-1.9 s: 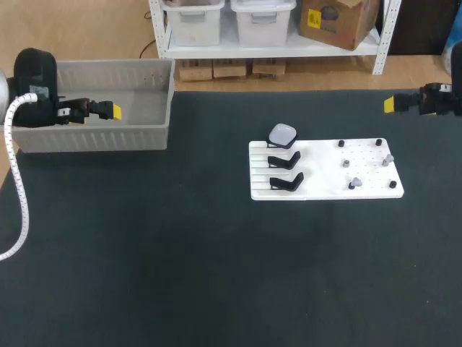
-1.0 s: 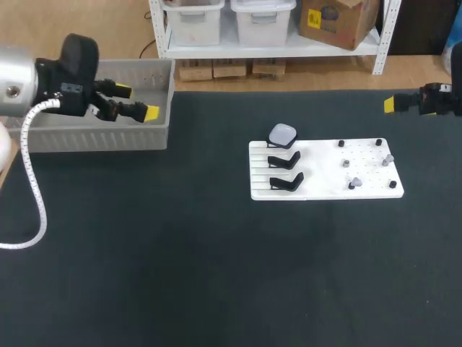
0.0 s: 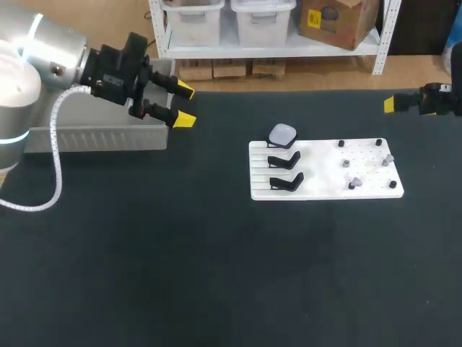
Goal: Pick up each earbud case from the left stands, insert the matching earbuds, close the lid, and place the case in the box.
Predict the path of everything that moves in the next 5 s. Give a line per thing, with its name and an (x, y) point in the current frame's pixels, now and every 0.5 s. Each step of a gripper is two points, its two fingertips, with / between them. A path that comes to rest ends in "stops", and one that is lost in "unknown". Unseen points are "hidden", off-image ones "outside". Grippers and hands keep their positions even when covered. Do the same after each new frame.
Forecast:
lavender earbud case: (282, 134) (282, 134) (282, 134) (282, 134) (282, 134) (282, 134) (282, 134) (282, 134) (282, 134) (283, 134) (280, 123)
robot's left gripper: (191, 95)/(192, 121) (193, 96)/(195, 125) (221, 104)/(222, 131) (243, 116)/(242, 137) (255, 124)/(254, 141) (264, 130)/(263, 143) (270, 128)/(269, 142) (274, 130)/(272, 142) (277, 131)/(276, 142) (281, 132)/(280, 141) (280, 128)/(279, 134)

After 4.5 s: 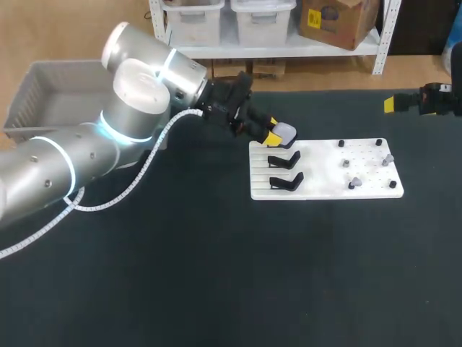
lavender earbud case: (283, 134) (280, 123) (275, 114) (267, 115) (265, 125) (267, 127) (270, 129) (276, 132) (283, 135) (284, 137) (286, 139)
robot's left gripper: (281, 132)/(280, 141) (280, 128)/(279, 134) (275, 112)/(273, 118) (268, 118)/(266, 124) (264, 129)/(262, 136) (265, 129)/(265, 136) (270, 131)/(271, 140) (281, 137)/(282, 145) (282, 136)/(282, 145) (284, 141)/(284, 149) (285, 140)/(285, 149)
robot's right gripper: (387, 108)/(420, 111) (387, 108)/(420, 111) (387, 108)/(420, 111) (387, 108)/(420, 111) (387, 108)/(420, 111) (387, 108)/(420, 111) (387, 109)/(420, 111) (365, 131)/(396, 126) (343, 151)/(373, 144) (315, 153)/(347, 148) (297, 156)/(331, 151)

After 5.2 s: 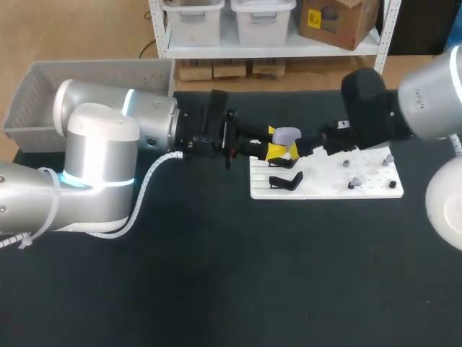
robot's right gripper: (293, 155)/(327, 151) (288, 148)/(321, 147) (293, 131)/(325, 131) (331, 137)/(363, 126) (375, 148)/(409, 127) (374, 159)/(410, 135) (381, 161)/(398, 150) (384, 165)/(401, 156) (383, 165)/(397, 157) (384, 164)/(395, 158) (389, 159)/(390, 158)

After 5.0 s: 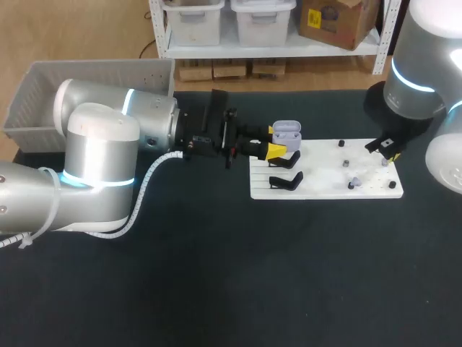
lavender earbud: (386, 160) (386, 159) (387, 159) (387, 159) (387, 159) hidden (384, 153) (373, 151) (359, 147) (341, 145) (325, 142)
robot's right gripper: (389, 159)/(390, 158) (384, 162)/(394, 156) (371, 169)/(406, 150) (376, 167)/(401, 154) (380, 166)/(398, 157) (385, 163)/(393, 159) (383, 156)/(390, 153) (365, 148)/(373, 146) (345, 148)/(354, 146) (337, 149)/(347, 149) (322, 144)/(331, 146)

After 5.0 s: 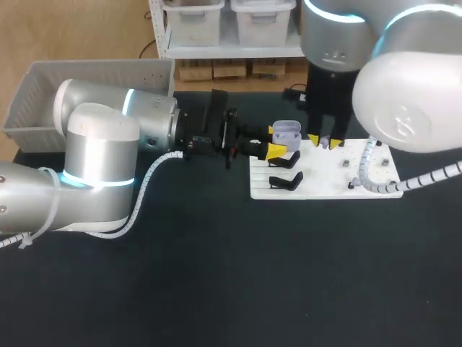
lavender earbud case: (287, 137) (292, 137) (295, 139) stops
lavender earbud: (325, 142) (324, 141) (312, 137) (303, 133) (300, 132) (299, 133) (300, 134) (301, 136) hidden (303, 139) (303, 139)
robot's left gripper: (285, 140)/(285, 149) (290, 140)/(291, 149) (295, 142)/(295, 152) stops
robot's right gripper: (322, 144)/(331, 146) (321, 143)/(331, 145) (307, 139)/(316, 142) (303, 136)/(312, 139) (300, 133)/(308, 136) (298, 134)/(306, 137) (301, 136)/(309, 138) (301, 139)/(309, 141) (287, 142)/(312, 147) (328, 173)/(353, 179) (348, 184)/(369, 190)

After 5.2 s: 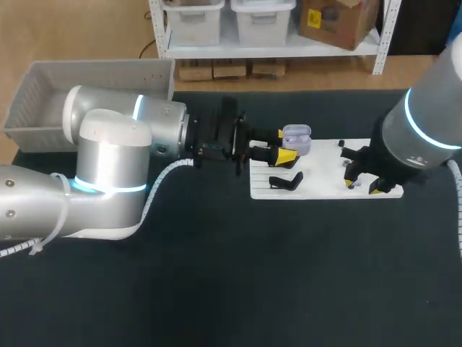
lavender earbud: (356, 182) (356, 182) (356, 182) (357, 178) (359, 173) (351, 164) (329, 151) (308, 137) (294, 130) (294, 133) (293, 134)
robot's right gripper: (351, 184)/(370, 190) (353, 181)/(372, 188) (352, 181)/(370, 187) (354, 182)/(363, 186) (353, 178)/(360, 181) (350, 164)/(359, 165) (320, 136)/(330, 135) (294, 131)/(303, 129) (287, 131)/(296, 130) (288, 133)/(297, 131) (288, 135)/(297, 134)

